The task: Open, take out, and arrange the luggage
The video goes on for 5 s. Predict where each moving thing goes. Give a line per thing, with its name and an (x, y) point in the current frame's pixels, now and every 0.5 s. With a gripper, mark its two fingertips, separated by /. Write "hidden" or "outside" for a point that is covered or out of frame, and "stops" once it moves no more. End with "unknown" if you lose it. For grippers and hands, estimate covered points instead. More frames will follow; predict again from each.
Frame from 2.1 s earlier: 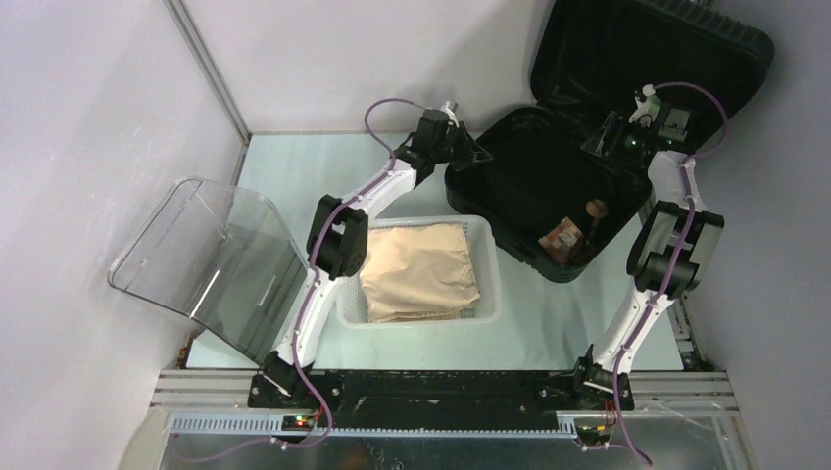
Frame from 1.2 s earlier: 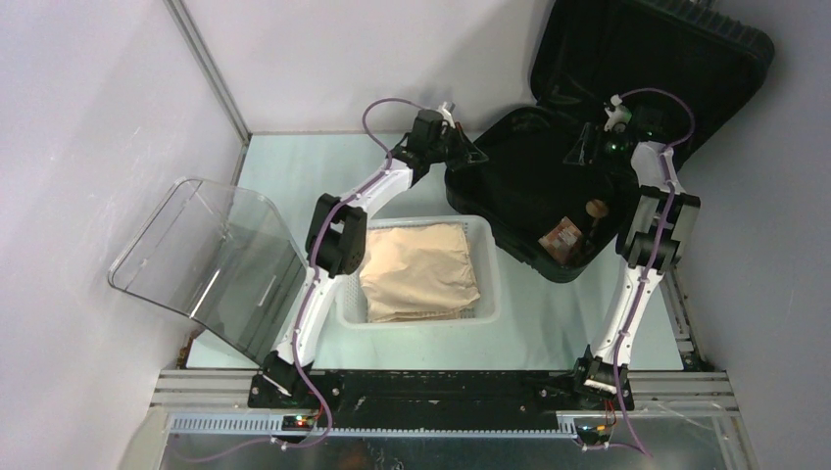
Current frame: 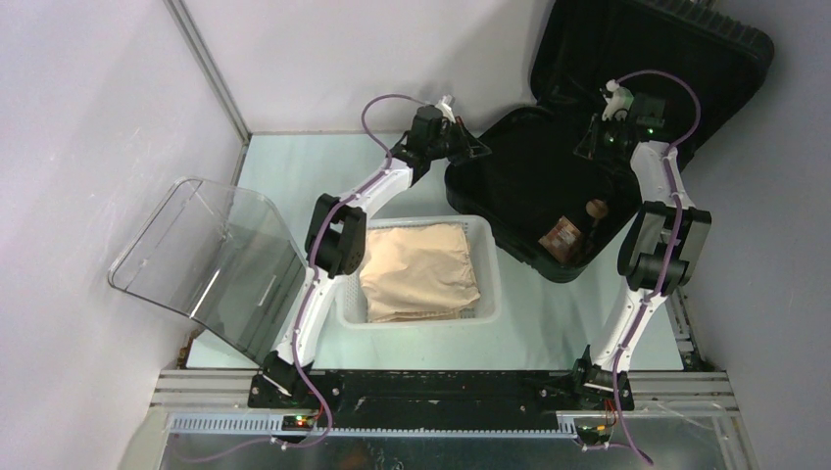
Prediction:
black folded garment: (535, 178) (535, 178) (535, 178) (536, 178) (541, 179) (548, 182) (537, 185) (527, 187) stops
left gripper: (491, 152)/(488, 154) (495, 148)/(493, 151) (497, 144)/(495, 146) (502, 140)/(500, 143) (522, 142)/(519, 146) (541, 155)/(537, 159) (506, 164)/(503, 167) (491, 158)/(488, 162) (495, 148)/(492, 152) stops
right gripper: (574, 152)/(580, 156) (578, 154)/(586, 158) (577, 153)/(589, 158) (575, 154)/(591, 160) (584, 158)/(601, 165) (606, 156)/(625, 165) (566, 172)/(586, 182) (515, 202)/(529, 220) (499, 212)/(507, 234) (502, 216)/(509, 236) (504, 219)/(511, 238)

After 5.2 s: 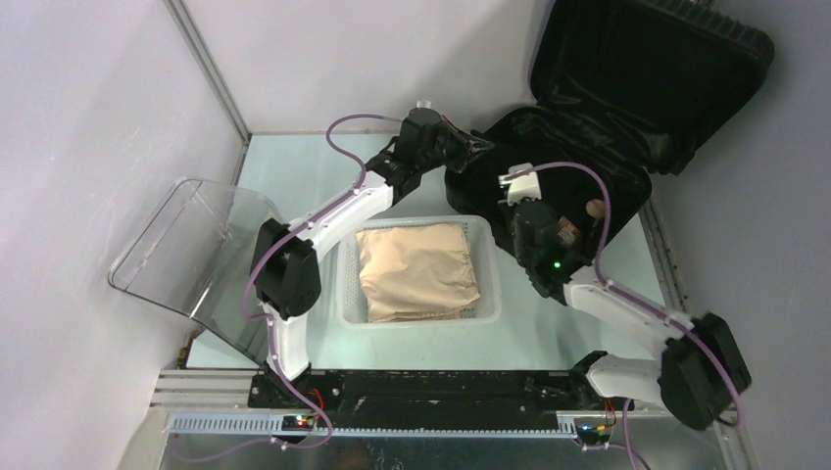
black folded garment: (522, 190) (518, 196) (513, 202) (512, 204) (497, 221) (482, 239) (476, 245) stops
left gripper: (493, 144)/(491, 148) (488, 172)/(486, 176) (478, 184)/(475, 187) (478, 179)/(475, 183) (450, 198)/(447, 201) (421, 217)/(417, 220) (411, 226)/(407, 228) (411, 233)/(408, 234) stops
right gripper: (505, 221)/(512, 239) (517, 236)/(524, 256) (513, 241)/(522, 261) (510, 240)/(519, 260) (476, 256)/(485, 274) (440, 273)/(449, 290) (430, 272)/(441, 290) (451, 253)/(464, 272) (524, 221)/(540, 232) (524, 235)/(540, 242) (532, 227)/(540, 231)

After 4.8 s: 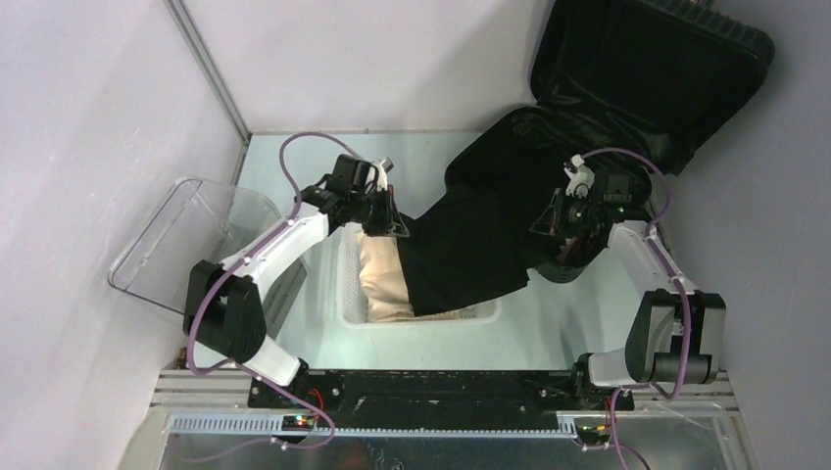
left gripper: (409, 235)/(405, 236) (408, 232)/(404, 234) (408, 234)/(404, 235) (410, 234)/(404, 235) (415, 235)/(400, 236) (411, 249)/(391, 251) (425, 260)/(401, 268) (432, 260)/(407, 269) (429, 269)/(407, 276) (421, 262)/(414, 267) (421, 268)/(414, 272)
right gripper: (530, 230)/(539, 234) (536, 220)/(544, 225) (532, 207)/(554, 217) (522, 232)/(544, 237) (529, 230)/(542, 234) (534, 225)/(541, 229) (537, 222)/(544, 226) (539, 220)/(545, 223) (540, 216)/(547, 220) (549, 202)/(557, 207) (560, 188)/(566, 195)

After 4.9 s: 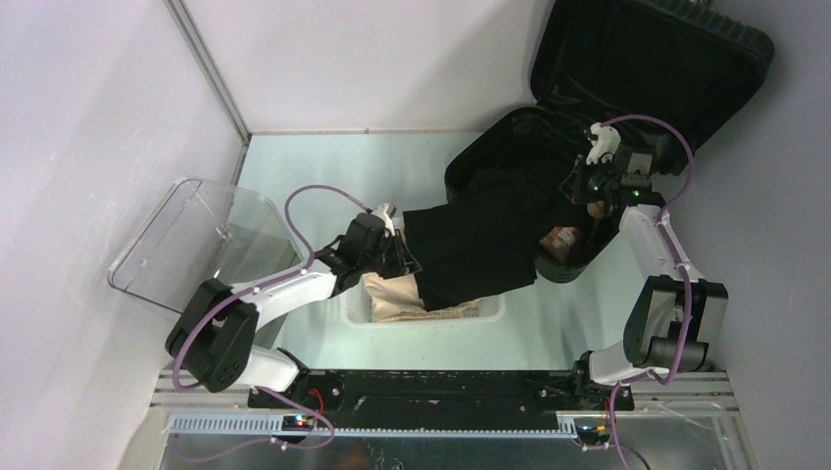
black folded garment: (478, 244) (478, 244) (477, 245) (474, 248) (456, 257) (430, 263) (420, 266) stops
left gripper: (421, 269)/(414, 273) (428, 265)/(416, 270) (432, 262)/(418, 268) (423, 263)/(415, 267) (406, 265)/(401, 266) (383, 266)/(377, 266) (374, 269)/(367, 270) (373, 259)/(360, 263) (386, 216)/(373, 224) (388, 237)/(379, 241) (391, 236)/(380, 240)
right gripper: (560, 188)/(566, 195) (561, 190)/(568, 195) (564, 189)/(570, 194) (573, 179)/(580, 186) (583, 178)/(590, 184) (590, 179)/(596, 184) (592, 178)/(598, 183) (584, 176)/(601, 183) (556, 179)/(573, 190) (467, 210)/(479, 219) (445, 223)/(458, 231)

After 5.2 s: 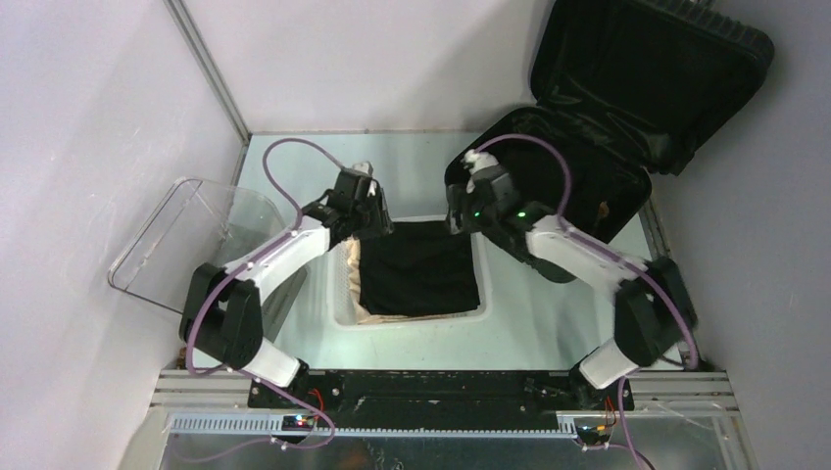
second black garment: (540, 191) (540, 191) (540, 191) (540, 191) (540, 191) (539, 183) (538, 166) (543, 171) (550, 180) stops
left gripper: (393, 231)/(380, 236) (445, 176)/(420, 185) (503, 170)/(474, 175) (524, 181)/(496, 185) (531, 184)/(511, 189) (533, 164)/(526, 169) (530, 123)/(524, 133) (538, 128)/(527, 145) (555, 135)/(536, 160) (543, 136)/(523, 161) (514, 163)/(496, 179)
right gripper: (447, 226)/(461, 234) (531, 170)/(552, 183) (557, 168)/(581, 182) (556, 171)/(580, 184) (558, 171)/(581, 185) (563, 170)/(586, 184) (575, 169)/(597, 182) (568, 166)/(589, 181) (557, 158)/(572, 171) (573, 152)/(584, 165) (581, 144)/(598, 159)

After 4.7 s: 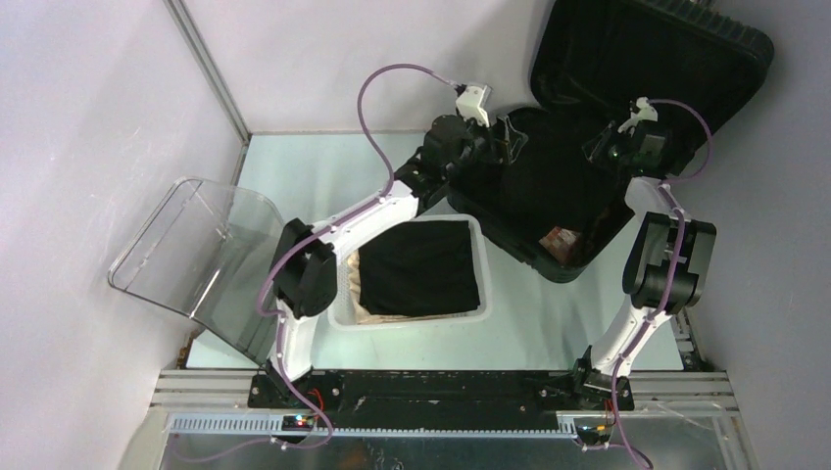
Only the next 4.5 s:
second black garment: (553, 177) (553, 177) (550, 177) (548, 177) (545, 177) (538, 178) (530, 187) (525, 199) (529, 206) (530, 208)
left gripper: (527, 139)/(509, 164) (504, 180)/(485, 191) (491, 194)/(470, 204) (480, 196)/(461, 206) (474, 196)/(457, 208) (471, 202)/(449, 217) (484, 191)/(457, 208) (490, 203)/(462, 219) (495, 220)/(466, 237) (504, 213)/(478, 234)
right gripper: (583, 148)/(595, 164) (578, 149)/(598, 163) (566, 188)/(588, 201) (553, 213)/(575, 221) (559, 214)/(572, 220) (554, 197)/(573, 207) (536, 203)/(560, 214) (533, 243)/(557, 252) (530, 240)/(555, 252) (528, 235)/(553, 250)

